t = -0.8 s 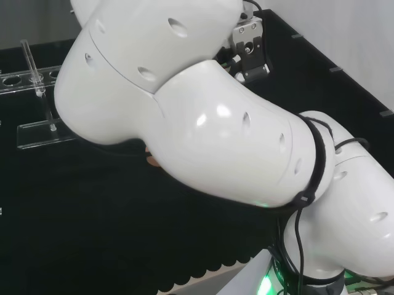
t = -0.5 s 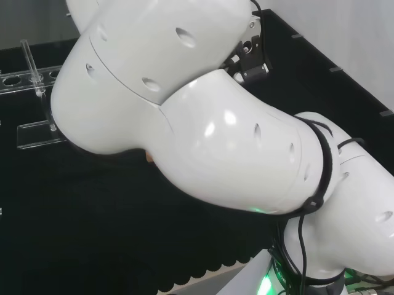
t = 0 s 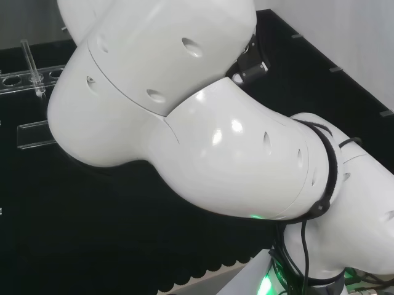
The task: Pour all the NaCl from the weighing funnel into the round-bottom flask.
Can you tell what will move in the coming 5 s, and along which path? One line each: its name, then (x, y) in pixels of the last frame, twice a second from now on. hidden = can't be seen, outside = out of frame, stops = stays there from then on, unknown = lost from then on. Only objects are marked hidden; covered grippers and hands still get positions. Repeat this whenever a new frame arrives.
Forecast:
glass weighing funnel: (232, 79) (226, 80) (221, 81) (218, 82) (215, 82) (214, 82) hidden hidden hidden hidden hidden
robot's hand: (203, 82) (197, 87) (196, 89) (195, 89) (193, 89) (192, 88) (191, 87) (189, 86) (188, 85) stops

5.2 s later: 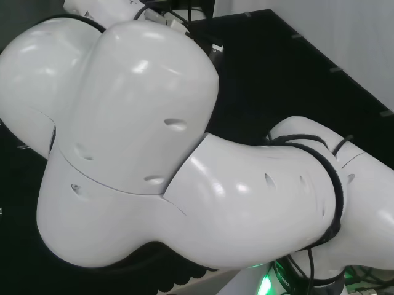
robot's hand: (188, 83) (185, 84) (184, 83) (180, 82) (181, 81) (182, 80) (182, 80) (183, 78) (181, 76) (186, 74) (192, 72)

